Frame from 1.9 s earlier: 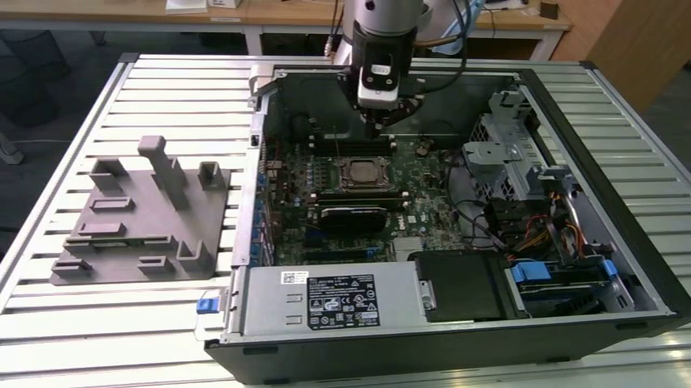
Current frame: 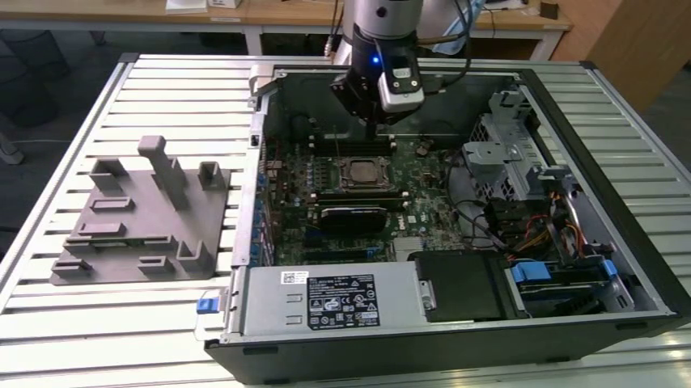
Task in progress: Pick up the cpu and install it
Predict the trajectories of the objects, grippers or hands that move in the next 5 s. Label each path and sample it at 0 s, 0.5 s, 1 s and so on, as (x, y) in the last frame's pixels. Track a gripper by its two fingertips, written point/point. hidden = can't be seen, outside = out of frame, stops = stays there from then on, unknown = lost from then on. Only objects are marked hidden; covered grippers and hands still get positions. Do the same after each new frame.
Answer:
gripper: (370, 142)/(370, 142) (367, 143)/(367, 143) (364, 144)/(364, 143) (364, 144)/(363, 144) (363, 145)/(363, 145) (358, 147)/(358, 147) (346, 147)/(345, 147) (341, 147)/(340, 147) stops

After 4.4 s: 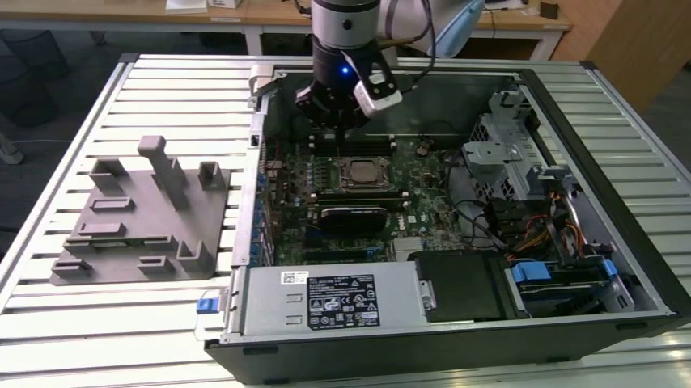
thin metal CPU socket lever: (337, 142) (337, 142) (337, 142) (337, 142) (337, 142) (337, 142) (337, 142) (338, 142) (342, 142) (354, 148) (358, 150)

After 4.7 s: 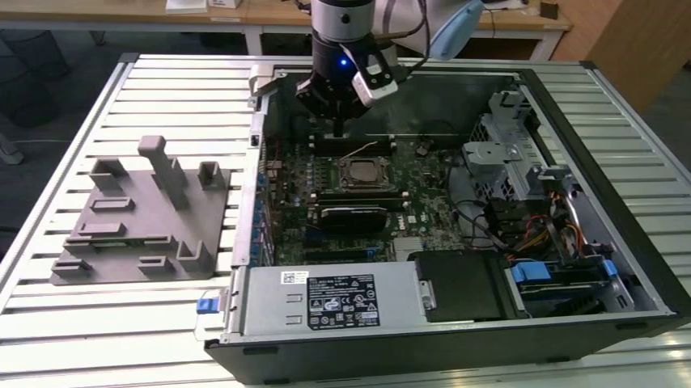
gripper: (338, 138)/(337, 138) (340, 138)/(340, 138) (344, 138)/(344, 138) (351, 138)/(351, 138) (351, 137)/(351, 137) (355, 139)/(355, 139) (358, 140)/(358, 140) (360, 142)/(360, 142) (361, 145)/(360, 145) stops

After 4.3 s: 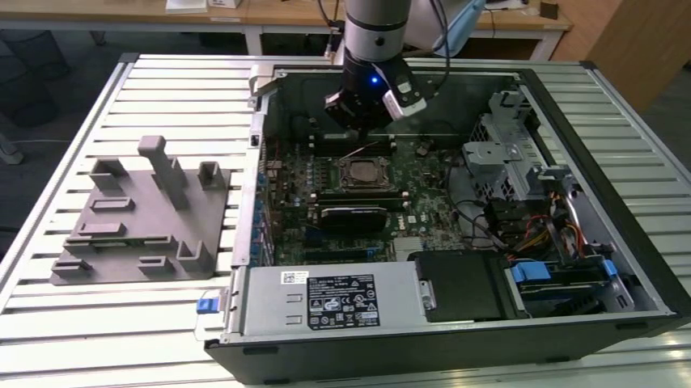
gripper: (361, 147)/(360, 147) (362, 148)/(362, 148) (363, 148)/(363, 148) (364, 148)/(364, 148) (366, 150)/(365, 150) (367, 152)/(367, 152) (369, 154)/(368, 154) stops

